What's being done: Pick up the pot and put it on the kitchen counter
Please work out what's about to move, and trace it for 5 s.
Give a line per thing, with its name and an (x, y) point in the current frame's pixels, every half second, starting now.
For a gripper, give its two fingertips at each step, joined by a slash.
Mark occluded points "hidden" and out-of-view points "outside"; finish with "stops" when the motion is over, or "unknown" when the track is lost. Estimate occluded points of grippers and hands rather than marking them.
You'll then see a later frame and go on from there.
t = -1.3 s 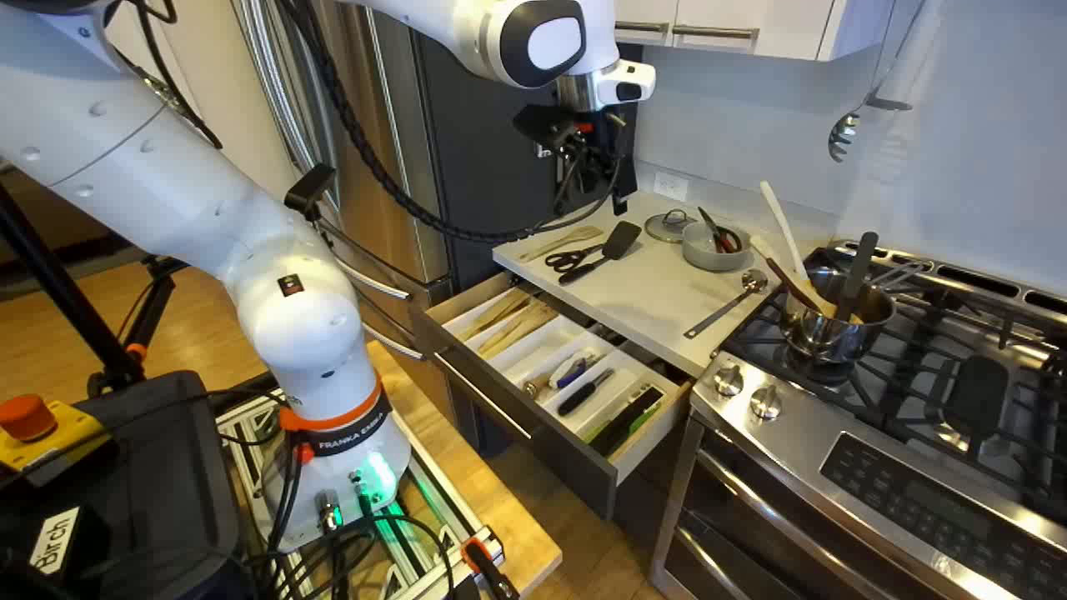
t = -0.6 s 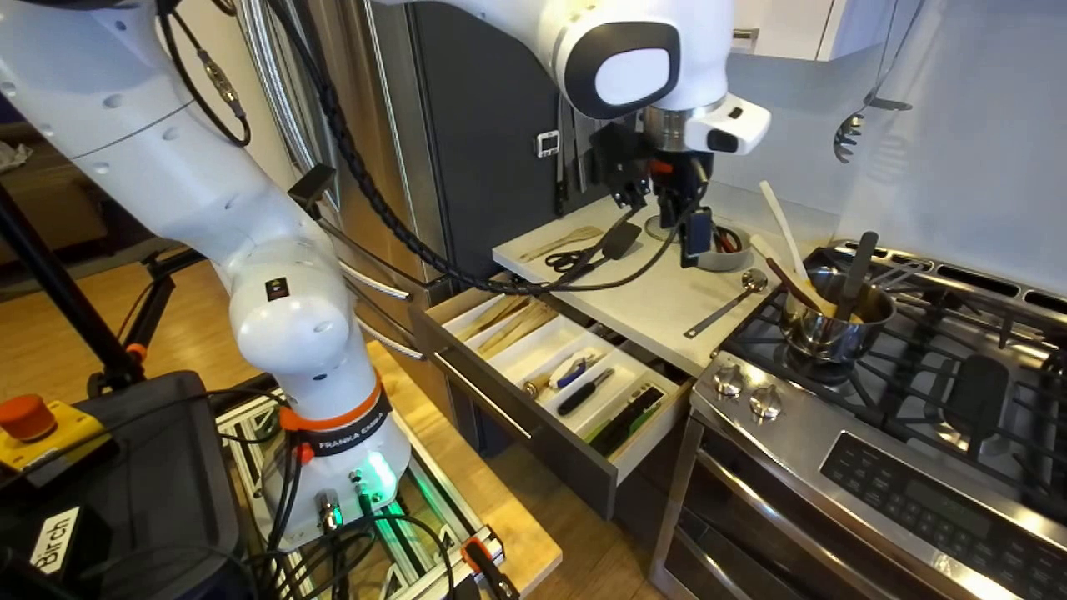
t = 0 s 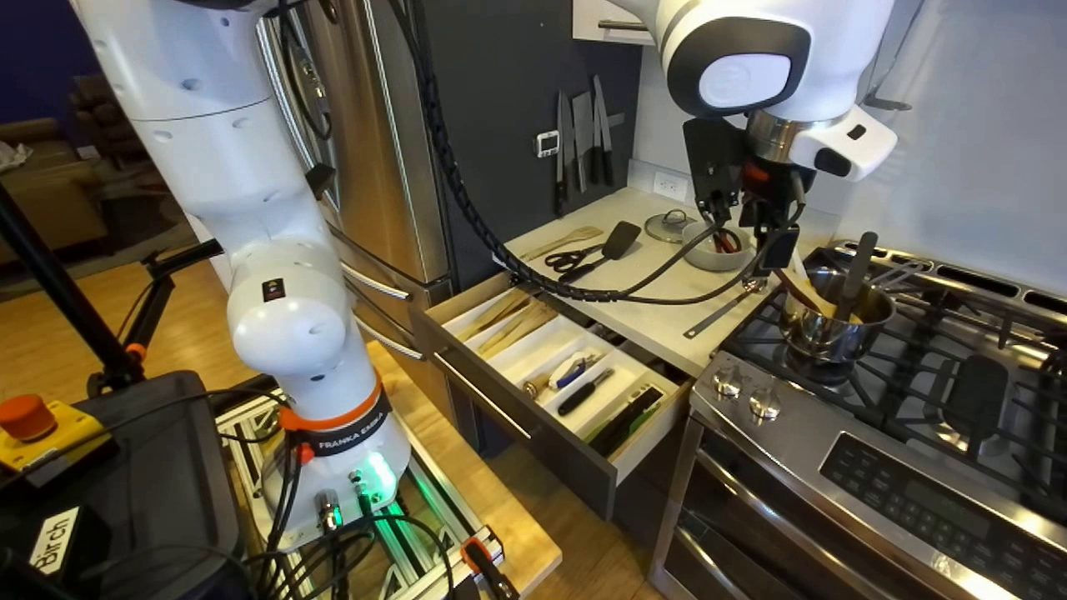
steel pot with utensils: (835, 320) (835, 320) (835, 320) (835, 320) (835, 320) (835, 320) (833, 321) (822, 314) (809, 301) (812, 297) (774, 262)
gripper: (762, 275)/(748, 229) (762, 275)/(748, 229) (804, 285)/(791, 239) (869, 311)/(845, 267) (867, 317)/(842, 276) (864, 319)/(839, 279) (839, 338)/(824, 304) (823, 342)/(820, 330) (817, 336)/(816, 333) (838, 327)/(837, 324) (817, 285)/(814, 282)

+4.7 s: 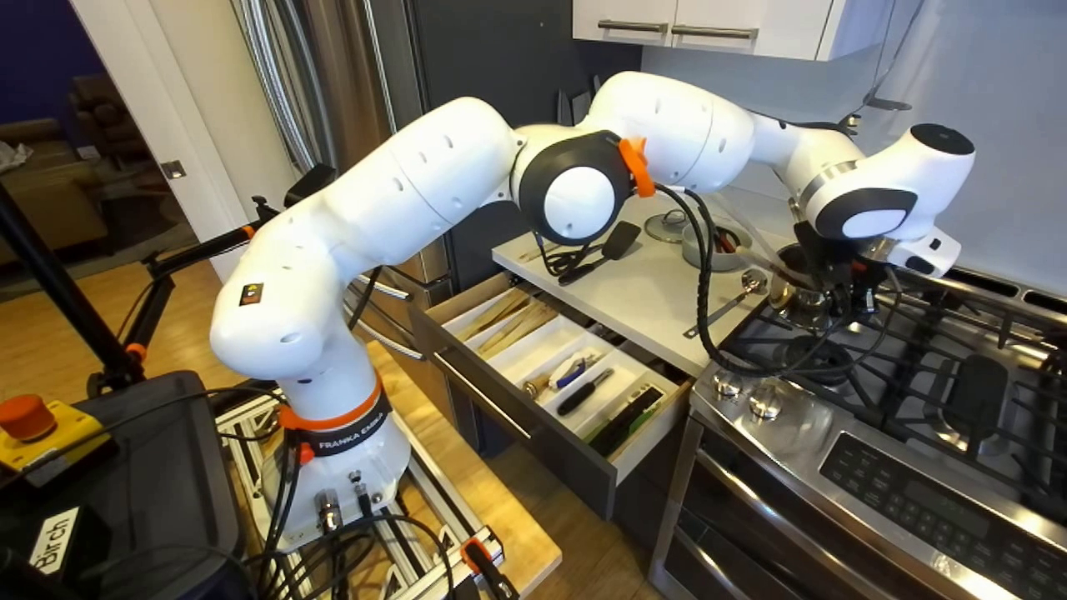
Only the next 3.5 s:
steel pot with utensils: (812, 292) (754, 249) (682, 232) (660, 236) (648, 248) (640, 257) stops
gripper: (839, 317)/(837, 314) (795, 269)/(793, 267) (725, 244)/(722, 243) (704, 246)/(702, 245) (687, 266)/(685, 265) (677, 265)/(675, 263) (670, 268)/(668, 267) (683, 257)/(666, 246)

